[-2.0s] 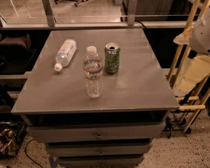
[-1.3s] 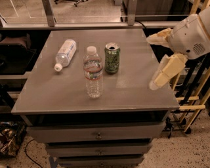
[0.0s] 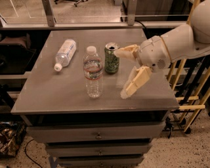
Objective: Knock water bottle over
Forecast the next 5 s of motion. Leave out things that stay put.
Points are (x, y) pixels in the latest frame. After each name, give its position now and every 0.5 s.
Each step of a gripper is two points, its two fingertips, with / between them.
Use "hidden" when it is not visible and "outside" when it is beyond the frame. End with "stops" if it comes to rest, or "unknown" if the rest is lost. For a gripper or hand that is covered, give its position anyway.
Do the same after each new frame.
clear water bottle with red-edged label: (94, 73) (94, 73) (94, 73) (94, 73) (92, 74) (91, 75) (94, 69) (97, 59) (97, 56) (96, 65) (93, 73)
robot gripper: (115, 53)/(123, 96) (108, 56)/(115, 98) (100, 59)/(105, 100) (96, 59)/(101, 101) (93, 64)/(95, 94) (90, 70)/(89, 88) (93, 64)/(93, 81) (96, 55)/(97, 71) (95, 52)/(98, 67) (96, 58)/(100, 74) (94, 65)/(98, 81)

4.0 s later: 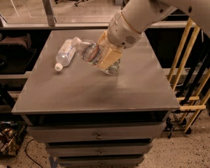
clear water bottle with red-edged label: (97, 56) (96, 65) (93, 73) (89, 79) (83, 85) (83, 86) (82, 86) (82, 86) (84, 83) (84, 84) (83, 80)
robot gripper: (95, 52)/(98, 67) (96, 58)/(100, 74) (94, 65)/(98, 81) (90, 72)/(94, 88) (84, 78)/(88, 94) (84, 78)/(87, 94) (83, 77)/(87, 95) (81, 74)/(89, 98) (78, 66)/(94, 104) (84, 61)/(99, 100) (99, 56)/(113, 96)

